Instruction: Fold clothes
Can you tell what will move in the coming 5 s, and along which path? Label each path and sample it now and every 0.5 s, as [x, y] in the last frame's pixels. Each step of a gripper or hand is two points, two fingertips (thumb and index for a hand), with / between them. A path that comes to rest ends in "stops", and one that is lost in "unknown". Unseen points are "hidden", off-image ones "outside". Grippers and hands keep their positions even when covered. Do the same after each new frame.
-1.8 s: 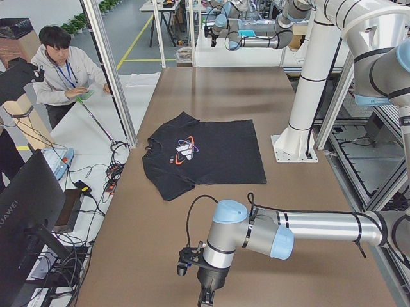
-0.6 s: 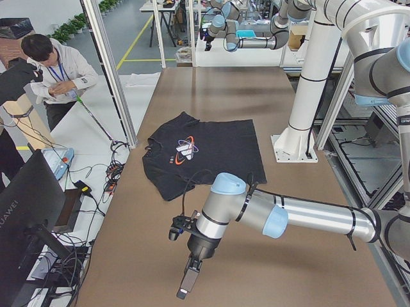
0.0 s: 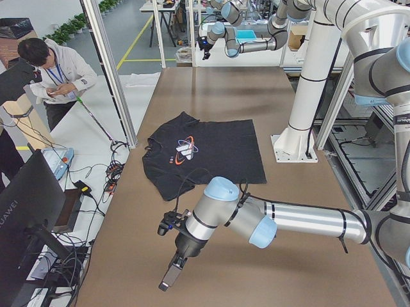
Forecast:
left gripper: [162, 290]/[168, 283] [149, 259]/[155, 252] [143, 234]/[148, 227] [149, 223]/[154, 217] [156, 212]/[159, 206] [161, 202]/[163, 197] [160, 203]/[162, 200] [159, 194]/[161, 192] [159, 183]/[160, 181] [158, 171]/[159, 169] [168, 157]/[170, 155]
right gripper: [203, 59]/[206, 59] [200, 75]/[203, 73] [197, 87]/[199, 85] [192, 93]/[194, 91] [187, 100]/[189, 97] [183, 105]/[184, 102] stops

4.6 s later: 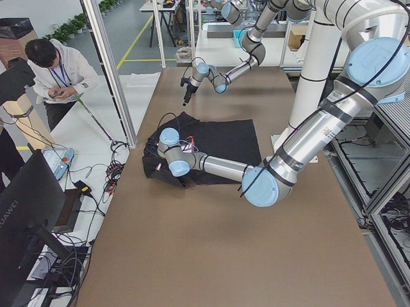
left gripper: [158, 170]/[159, 168] [170, 155]/[171, 154] [175, 148]/[176, 145] [176, 146]/[177, 143] [176, 144]/[177, 140] [177, 144]/[178, 139] [177, 145]/[178, 141] [177, 148]/[178, 143] [176, 150]/[177, 144] [177, 152]/[178, 147] [182, 155]/[183, 150]
right gripper: [184, 106]/[185, 104] [184, 107]/[185, 104] [184, 108]/[184, 106] [182, 111]/[183, 109] [180, 114]/[182, 112] [182, 113]/[183, 112] [183, 111]/[184, 109] [176, 110]/[177, 109] [177, 119]/[178, 118] [180, 124]/[181, 122] [185, 123]/[187, 121]
hand on the left: [57, 90]/[60, 93] [57, 91]/[60, 94] [55, 93]/[57, 97] [52, 96]/[53, 101] [50, 99]/[48, 106] [49, 97]/[47, 103] [49, 98]/[47, 107] [46, 100]/[44, 106] [49, 108]/[47, 115] [52, 115]/[50, 122] [55, 119]/[52, 127]
hand on the right: [61, 89]/[55, 96] [61, 90]/[54, 96] [63, 91]/[57, 96] [67, 90]/[62, 95] [70, 90]/[67, 95] [70, 90]/[68, 95] [71, 90]/[68, 95] [73, 93]/[72, 98] [74, 94]/[73, 98] [74, 95]/[73, 99] [71, 97]/[70, 102]

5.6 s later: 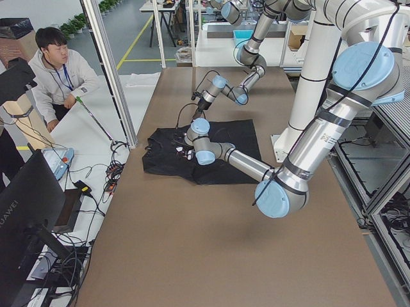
left gripper: [188, 160]/[190, 155] [211, 167]/[212, 161] [233, 173]/[234, 168] [257, 180]/[256, 175] [271, 184]/[268, 179] [271, 185]/[268, 181] [271, 186]/[268, 182] [270, 185]/[268, 181] stops
right gripper: [192, 122]/[194, 120] [212, 119]/[213, 116] [226, 117]/[228, 115] [237, 116]/[239, 114] [243, 116]/[245, 114] [242, 117]/[245, 115] [242, 118]/[245, 116] [242, 119]/[245, 117] [243, 120]/[245, 118] [245, 121]/[247, 119] [248, 122]/[249, 121]
hand on the left: [58, 124]/[55, 132] [67, 109]/[65, 114] [66, 96]/[64, 99] [59, 86]/[54, 85] [51, 72]/[46, 69] [44, 54]/[39, 47] [38, 40]/[34, 31] [36, 40]/[32, 31] [35, 40]/[29, 31] [30, 39]/[23, 30] [22, 37]/[15, 27]
hand on the right: [67, 99]/[65, 106] [66, 98]/[64, 104] [63, 93]/[60, 97] [59, 84]/[53, 85] [54, 72]/[48, 69] [50, 53]/[44, 47] [46, 40]/[40, 31] [43, 40]/[37, 31] [41, 40]/[33, 31] [35, 38]/[27, 29] [27, 36]/[19, 26]

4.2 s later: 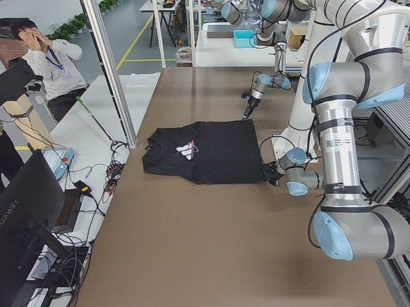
black printed T-shirt: [205, 152] [205, 152] [205, 152] [205, 152] [205, 152] [205, 152] [204, 150] [214, 147] [224, 144] [232, 142] [231, 145]
left gripper: [269, 183]/[268, 181] [269, 183]/[268, 181] [269, 182]/[268, 180] [269, 181]/[268, 179] [269, 179]/[267, 177] [268, 178]/[267, 176] [262, 166]/[261, 164] [269, 156]/[268, 154] [276, 146]/[275, 144] [281, 138]/[280, 136] [275, 140]/[274, 138]
right gripper: [243, 120]/[245, 118] [246, 121]/[248, 120] [249, 123]/[250, 121] [250, 122]/[251, 121] [250, 122]/[251, 120] [250, 121]/[252, 120] [251, 114]/[252, 113] [260, 108]/[261, 107] [269, 103]/[270, 101] [276, 98]/[277, 97] [271, 103]/[272, 102]
hand on the left: [34, 40]/[28, 31] [27, 38]/[20, 28] [20, 36]/[12, 25] [19, 36]/[11, 25] [19, 36]/[12, 26] [20, 36]/[12, 26] [13, 34]/[12, 24] [18, 39]/[19, 29] [24, 44]/[26, 33] [28, 48]/[31, 37] [24, 48]/[25, 38]
hand on the right: [40, 40]/[32, 31] [32, 37]/[24, 28] [24, 35]/[16, 25] [24, 35]/[15, 25] [25, 35]/[16, 25] [26, 35]/[17, 26] [27, 34]/[18, 24] [31, 39]/[24, 29] [35, 43]/[30, 33] [39, 47]/[34, 36] [34, 47]/[29, 37]

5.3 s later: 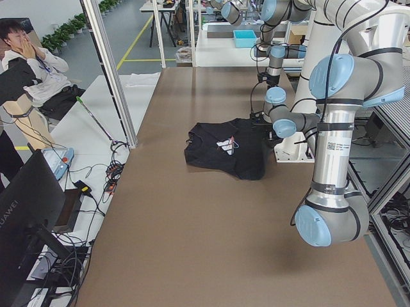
black printed T-shirt: [231, 146] [226, 147] [221, 147] [218, 148] [217, 148] stops
left gripper: [272, 141]/[270, 139] [249, 141]/[249, 139] [226, 142]/[227, 140] [210, 145]/[212, 143] [205, 152]/[207, 150] [199, 160]/[202, 157] [199, 168]/[203, 164] [215, 176]/[218, 172] [230, 183]/[233, 178] [233, 181]/[235, 177] [236, 179]/[238, 177]
right gripper: [268, 106]/[269, 104] [251, 105]/[252, 104] [233, 104]/[235, 103] [221, 105]/[222, 104] [216, 109]/[217, 107] [211, 112]/[212, 111] [207, 115]/[209, 114] stops
hand on the left: [22, 49]/[22, 38] [29, 53]/[28, 44] [35, 58]/[34, 51] [40, 61]/[39, 54] [41, 61]/[40, 55] [42, 60]/[40, 55] [43, 60]/[41, 55] [42, 59]/[42, 54] [40, 58]/[42, 53] [42, 59]/[44, 54] [43, 60]/[45, 55]
hand on the right: [32, 47]/[26, 37] [37, 53]/[32, 44] [41, 58]/[38, 51] [44, 62]/[42, 55] [45, 60]/[41, 56] [45, 59]/[41, 57] [45, 58]/[41, 57] [45, 57]/[41, 56] [46, 56]/[40, 54] [46, 58]/[42, 55] [47, 59]/[43, 56]

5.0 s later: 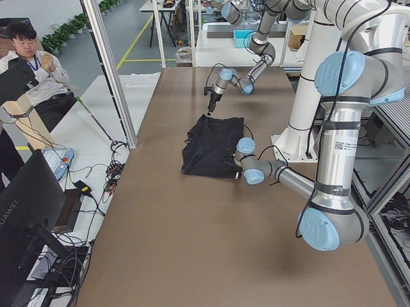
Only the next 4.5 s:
black printed T-shirt: [215, 148] [212, 149] [209, 150] [203, 147] [197, 146] stops
left gripper: [236, 178]/[238, 177] [227, 181]/[228, 179] [217, 183]/[218, 181] [187, 175]/[189, 173] [163, 166]/[165, 164] [157, 162]/[158, 160] [156, 163]/[157, 161] stops
right gripper: [208, 115]/[209, 114] [208, 115]/[210, 114] [208, 116]/[210, 114] [208, 116]/[210, 114] [208, 116]/[210, 115] [209, 117]/[211, 116] [210, 119]/[212, 118] [211, 122]/[214, 120] [218, 123]/[221, 122] [224, 125]/[228, 124]
hand on the left: [43, 60]/[45, 55] [45, 63]/[49, 60] [47, 65]/[53, 64] [46, 67]/[52, 66] [46, 69]/[53, 67] [51, 72]/[57, 71] [57, 77]/[63, 78] [62, 82]/[68, 84] stops
hand on the right: [47, 59]/[44, 56] [49, 62]/[45, 60] [51, 65]/[47, 64] [52, 67]/[47, 67] [53, 68]/[48, 69] [56, 70]/[52, 71] [61, 75]/[57, 77] [65, 79]/[62, 83] stops

